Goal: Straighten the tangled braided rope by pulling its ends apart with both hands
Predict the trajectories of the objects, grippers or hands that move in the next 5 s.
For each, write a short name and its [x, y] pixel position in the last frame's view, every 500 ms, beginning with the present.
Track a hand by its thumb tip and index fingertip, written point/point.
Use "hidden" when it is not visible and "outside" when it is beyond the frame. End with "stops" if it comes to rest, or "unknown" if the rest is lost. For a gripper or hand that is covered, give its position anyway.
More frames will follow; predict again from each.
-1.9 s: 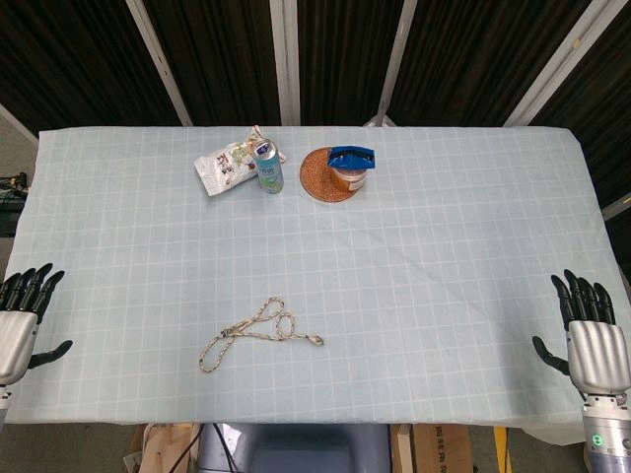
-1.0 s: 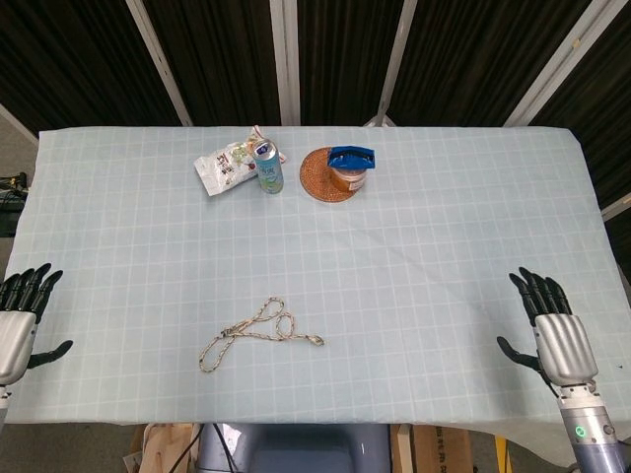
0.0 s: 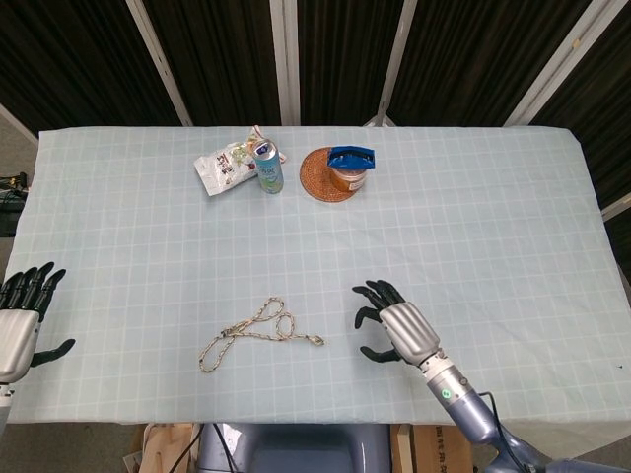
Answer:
braided rope: [256, 333] [256, 333] [256, 333] [256, 333] [256, 333] [256, 333] [256, 333] [258, 333] [265, 332] [268, 333] [271, 333]
left robot hand: [74, 340]/[65, 270] [75, 340]/[66, 270] [77, 341]/[68, 271] [79, 340]/[70, 270] [81, 340]/[71, 270] [82, 341]/[72, 270] [83, 341]/[73, 270] [83, 342]/[73, 271] [84, 343]/[76, 273] [133, 336]/[135, 292] [200, 331]/[205, 307]
right robot hand: [361, 348]/[357, 327] [330, 350]/[327, 331] [316, 344]/[314, 331] [313, 343]/[312, 332] [312, 342]/[311, 333] [313, 342]/[312, 333] [313, 341]/[312, 334] [320, 338]/[319, 332] [351, 321]/[350, 315] [360, 324]/[359, 318] [366, 324]/[365, 318]

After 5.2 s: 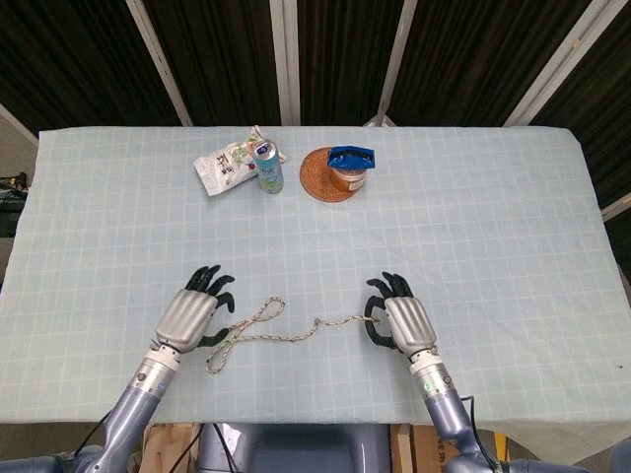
braided rope: [272, 333] [275, 333] [277, 333] [278, 333] [280, 333] [281, 333] [282, 333] [284, 333] [289, 331] [295, 318] [291, 302]
left robot hand: [228, 330]/[232, 311] [244, 340]/[247, 323] [229, 333]/[232, 318] [233, 335]/[236, 320] [237, 333]/[238, 320] [234, 328]/[236, 316] [237, 325]/[239, 317] [233, 321]/[235, 315] [214, 311]/[216, 305] [177, 293]/[178, 287] [113, 293]/[113, 286]
right robot hand: [369, 322]/[368, 316] [372, 318]/[371, 312] [374, 319]/[373, 313] [374, 319]/[373, 313] [377, 318]/[376, 312] [379, 318]/[378, 312] [380, 318]/[379, 312] [383, 316]/[382, 310] [395, 310]/[394, 304] [429, 300]/[429, 293] [478, 298]/[479, 291]

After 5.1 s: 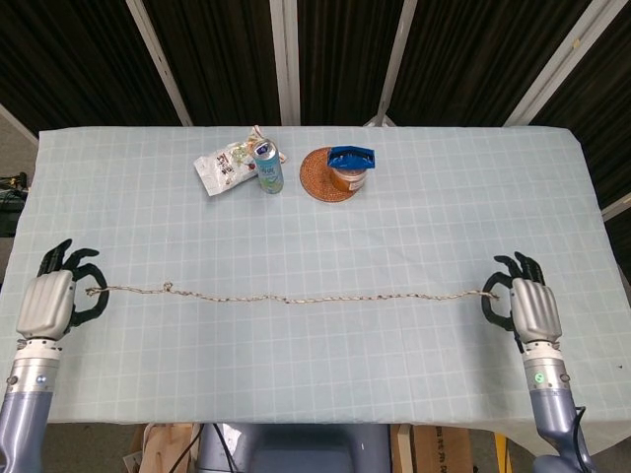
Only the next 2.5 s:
braided rope: [290, 300] [288, 304] [290, 314] [296, 316] stops
left robot hand: [104, 293]/[104, 286] [88, 305]/[87, 299] [98, 307]/[97, 302] [115, 317]/[114, 298] [113, 329]/[111, 287] [98, 334]/[91, 274]
right robot hand: [485, 298]/[486, 291] [495, 310]/[495, 303] [491, 312]/[491, 306] [488, 314]/[491, 288] [496, 314]/[500, 268] [512, 311]/[516, 261]

